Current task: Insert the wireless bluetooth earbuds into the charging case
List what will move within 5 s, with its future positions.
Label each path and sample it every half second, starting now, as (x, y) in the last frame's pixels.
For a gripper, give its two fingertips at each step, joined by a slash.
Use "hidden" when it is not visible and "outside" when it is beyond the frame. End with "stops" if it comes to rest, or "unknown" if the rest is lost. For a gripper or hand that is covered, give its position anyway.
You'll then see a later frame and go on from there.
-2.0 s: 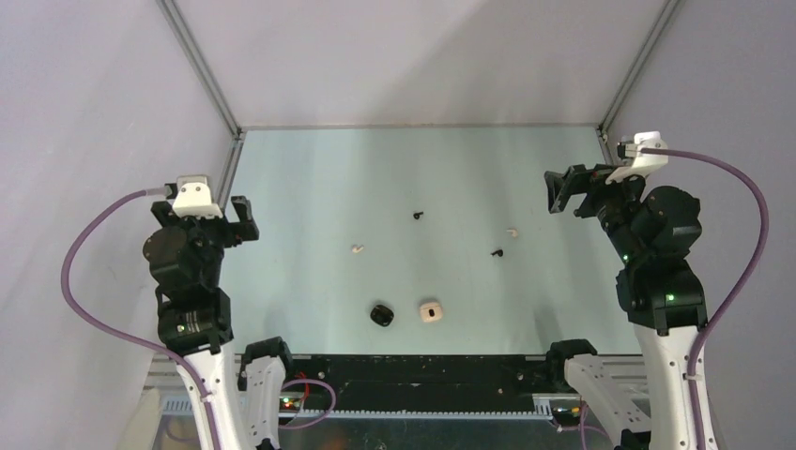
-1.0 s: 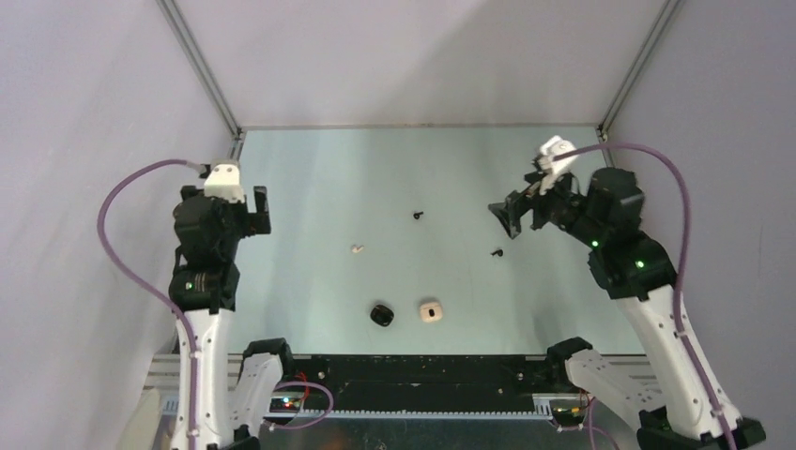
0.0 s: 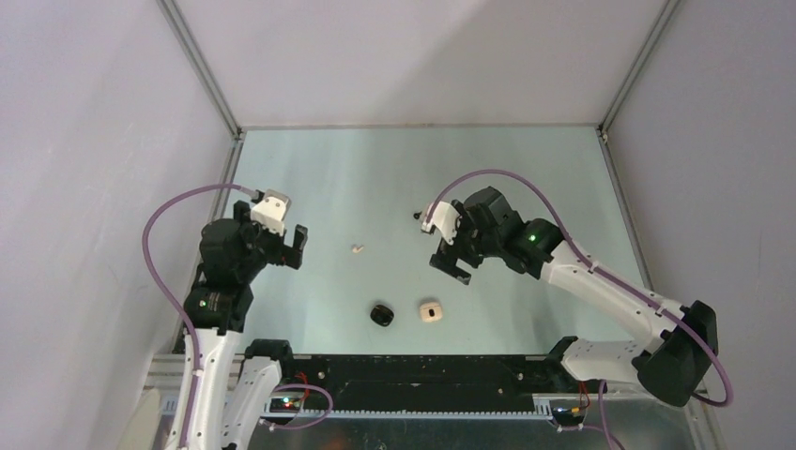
robot's right gripper: (444, 270)/(456, 234) (436, 298)/(441, 263) (434, 309)/(437, 275) (436, 288)/(447, 257) (439, 294)/(448, 263) (439, 314)/(442, 282) (440, 312)/(443, 279) (429, 319)/(432, 285) (431, 328)/(433, 294) (433, 329)/(435, 295) (434, 316)/(439, 283)

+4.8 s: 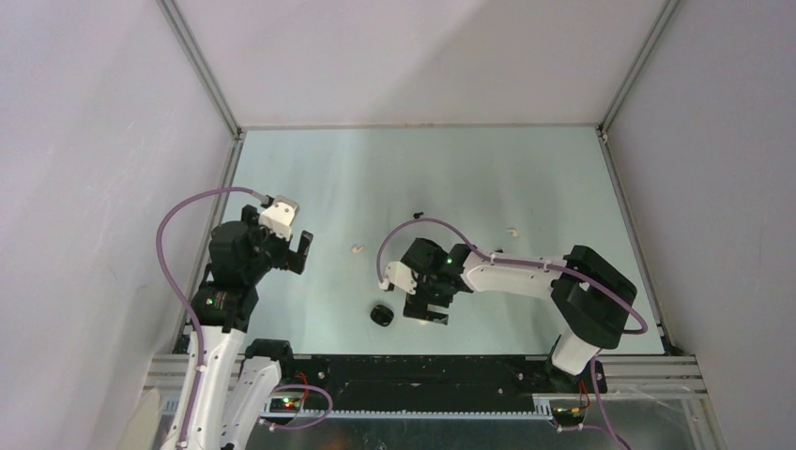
cream earbud charging case: (425, 315) (422, 315) (422, 315) (422, 315) (421, 319) (420, 322) (426, 306) (425, 308) (425, 307) (428, 297) (437, 274)
robot's left gripper: (273, 226)/(309, 242) (273, 225)/(309, 242) (273, 225)/(309, 242) (273, 225)/(309, 242) (273, 225)/(309, 242) (273, 225)/(309, 242) (292, 203)/(325, 223) (304, 185)/(336, 209) (296, 200)/(329, 222) stops
robot's right gripper: (434, 318)/(438, 284) (427, 322)/(432, 291) (420, 317)/(431, 295) (418, 313)/(425, 301) (417, 317)/(421, 310) (416, 319)/(419, 313) (431, 279)/(432, 278) (430, 297)/(442, 280) (426, 327)/(436, 298) (428, 311)/(442, 281) (449, 278)/(470, 253)

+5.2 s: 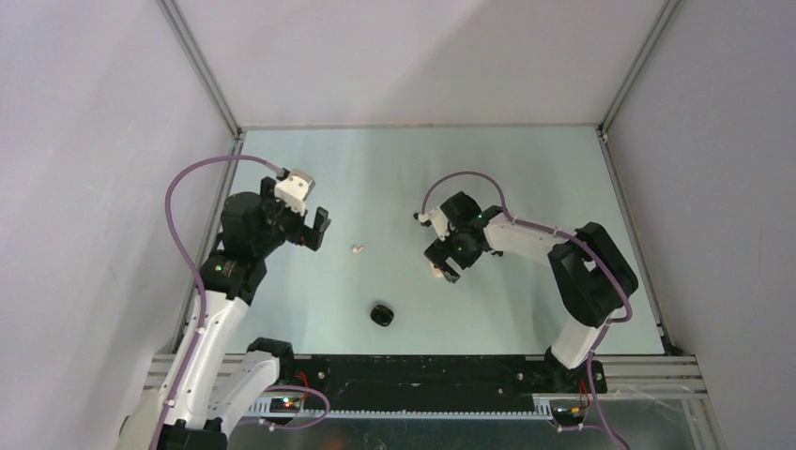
cream earbud charging case: (440, 267) (439, 267) (439, 267) (439, 267) (433, 270) (427, 274) (425, 276) (425, 276) (425, 277) (431, 273) (436, 262)
robot's left gripper: (296, 200)/(329, 219) (298, 201)/(331, 221) (298, 201)/(331, 221) (298, 201)/(332, 221) (299, 201)/(332, 221) (322, 203)/(350, 224) (371, 219)/(390, 242) (380, 221)/(398, 244) (373, 217)/(393, 239) (370, 216)/(390, 233) (392, 220)/(405, 232)
robot's right gripper: (449, 278)/(470, 255) (440, 256)/(458, 247) (442, 264)/(455, 263) (437, 266)/(448, 265) (437, 269)/(440, 269) (433, 269)/(436, 268) (429, 270)/(432, 268) (423, 276)/(440, 266) (416, 283)/(432, 272) (424, 277)/(434, 267) (426, 245)/(433, 234)

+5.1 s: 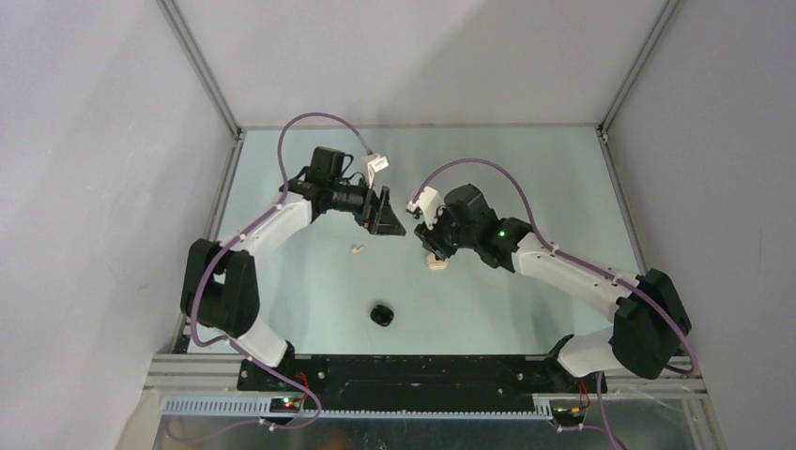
robot's left gripper: (393, 219)/(406, 232) (388, 224)/(403, 234) (383, 219)/(399, 230) (382, 220)/(398, 231) (383, 220)/(398, 231) (383, 219)/(398, 230) (382, 218)/(398, 229) (382, 218)/(398, 228) (388, 222)/(402, 229) (401, 231)/(411, 238) (405, 232)/(409, 235)
robot's right gripper: (425, 244)/(432, 234) (436, 254)/(449, 235) (435, 250)/(442, 230) (438, 257)/(444, 240) (438, 260)/(444, 246) (435, 266)/(442, 250) (439, 269)/(444, 252) (443, 268)/(447, 255) (440, 237)/(446, 222) (417, 233)/(424, 217) (411, 238)/(418, 222)

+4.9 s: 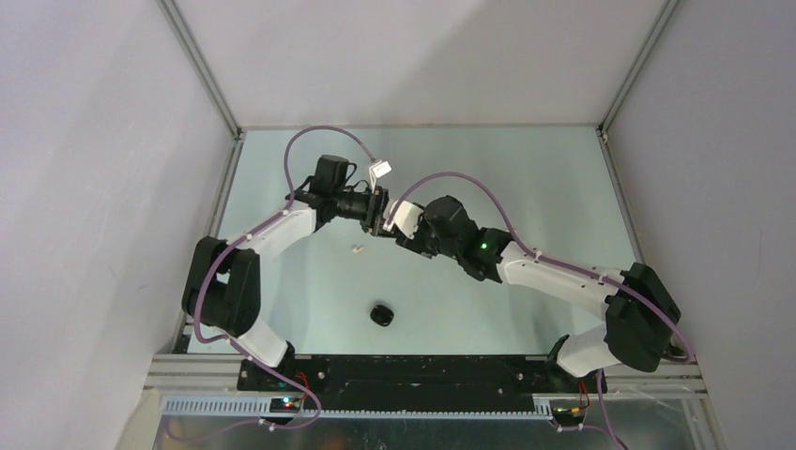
cream earbud charging case: hidden hidden (407, 234) (418, 258) (420, 266) (418, 267) (418, 267) (418, 266) (419, 266) (421, 247) (422, 223)
robot's left gripper: (404, 232)/(409, 236) (406, 233)/(408, 235) (403, 239)/(405, 241) (416, 260)/(417, 265) (414, 269)/(415, 274) (414, 270)/(414, 275) (414, 269)/(415, 274) (415, 268)/(415, 273) (414, 268)/(415, 274) (407, 238)/(413, 265) (409, 229)/(412, 260)
robot's right gripper: (412, 238)/(419, 222) (410, 239)/(417, 223) (419, 245)/(432, 212) (424, 259)/(429, 235) (429, 273)/(429, 255) (424, 267)/(425, 251) (425, 269)/(425, 256) (422, 267)/(421, 259) (421, 266)/(421, 261) (429, 250)/(429, 245) (428, 221)/(429, 215)

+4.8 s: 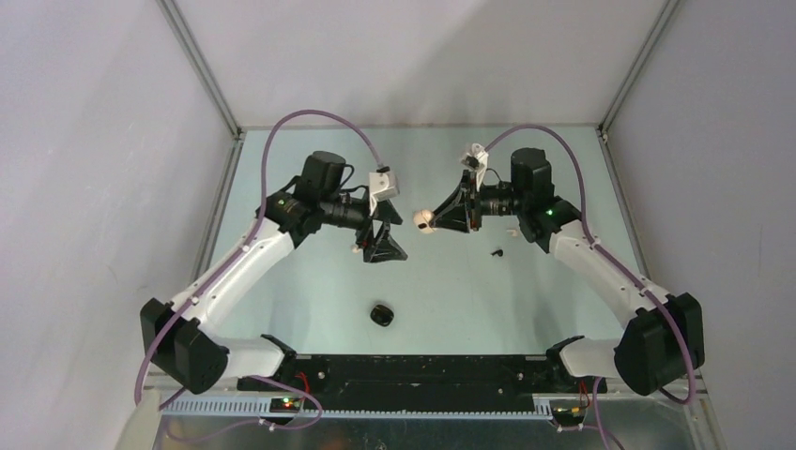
cream earbud charging case: (424, 221) (419, 228) (414, 236) (411, 243) stops
robot's left gripper: (404, 223)/(408, 256) (415, 233)/(417, 261) (419, 245)/(417, 266) (418, 254)/(417, 266) stops
robot's right gripper: (429, 222)/(431, 216) (427, 225)/(427, 219) (421, 235)/(422, 229) (418, 243)/(418, 237) (417, 245)/(417, 239) (417, 245)/(417, 239) (421, 244)/(422, 229) (426, 241)/(428, 221) (428, 242)/(431, 217) (417, 248)/(423, 219) (424, 239)/(432, 211)

